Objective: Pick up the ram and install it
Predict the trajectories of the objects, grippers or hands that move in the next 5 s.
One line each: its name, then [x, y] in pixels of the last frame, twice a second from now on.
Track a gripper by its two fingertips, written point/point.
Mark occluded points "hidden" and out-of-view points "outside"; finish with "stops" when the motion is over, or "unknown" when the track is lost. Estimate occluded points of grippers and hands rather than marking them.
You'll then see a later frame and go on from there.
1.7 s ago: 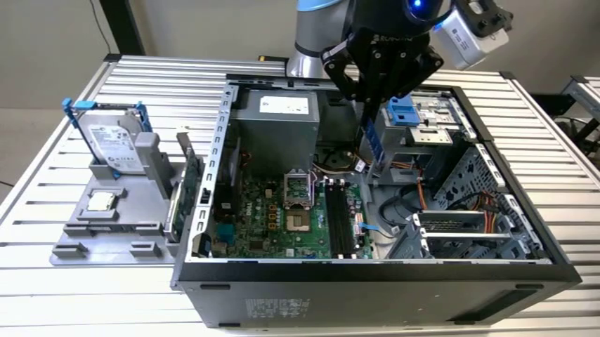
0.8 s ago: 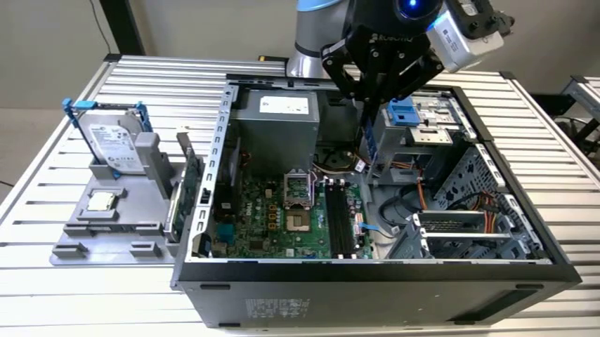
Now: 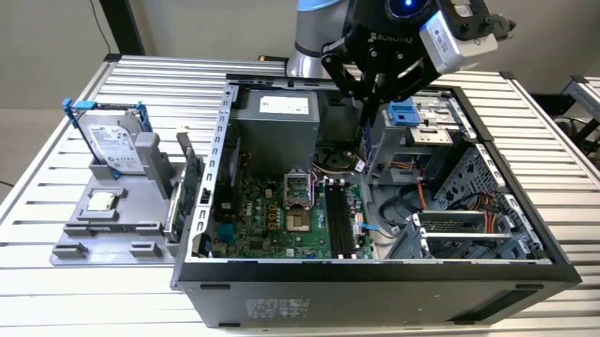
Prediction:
blue RAM stick: [367, 127] [370, 132] [373, 136] [372, 140] [371, 145] [371, 147] [370, 149] [370, 152] [369, 155] [368, 159] [367, 164]
gripper: [365, 122]/[365, 122] [369, 124]/[369, 124] [371, 129]/[371, 129] [370, 134]/[370, 134] [368, 138]/[368, 138] [368, 140]/[368, 140] [368, 142]/[368, 142] [366, 147]/[366, 147] [365, 151]/[365, 151] [364, 154]/[364, 154] [363, 158]/[363, 158]

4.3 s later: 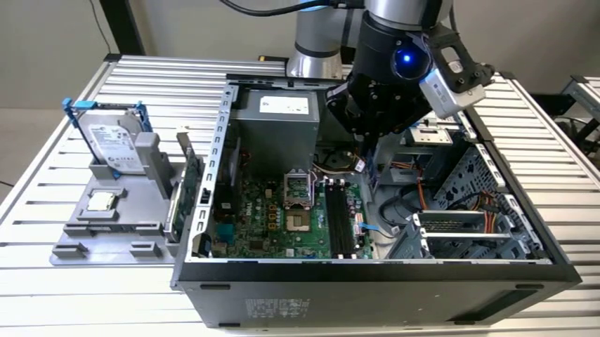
blue RAM stick: [368, 157] [367, 162] [365, 168] [364, 172] [362, 176] [361, 180] [358, 184] [356, 187] [353, 192] [352, 196] [355, 201]
gripper: [365, 153]/[365, 153] [364, 156]/[364, 156] [362, 160]/[362, 160] [361, 164]/[361, 164] [360, 169]/[360, 169] [358, 173]/[358, 173] [358, 177]/[358, 177] [353, 181]/[353, 181] [350, 185]/[350, 185] [349, 189]/[349, 189] [354, 191]/[354, 191]

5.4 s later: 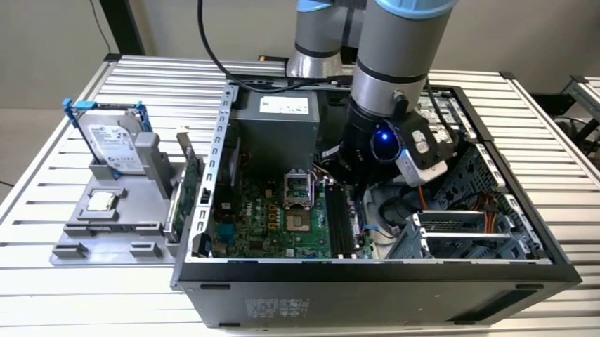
blue RAM stick: [357, 205] [356, 208] [355, 210] [355, 212] stops
gripper: [356, 195]/[356, 195] [355, 200]/[355, 200] [354, 203]/[354, 203] [353, 205]/[353, 205] [352, 206]/[352, 206] stops

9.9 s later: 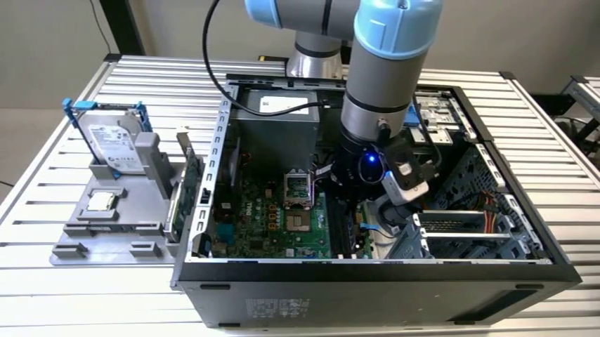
gripper: [348, 210]/[348, 210] [348, 210]/[348, 210] [348, 211]/[348, 211] [347, 212]/[347, 212] [347, 213]/[347, 213] [347, 213]/[347, 213] [374, 207]/[323, 206] [378, 199]/[325, 198] [368, 197]/[337, 197] [352, 200]/[352, 200] [352, 199]/[352, 199]

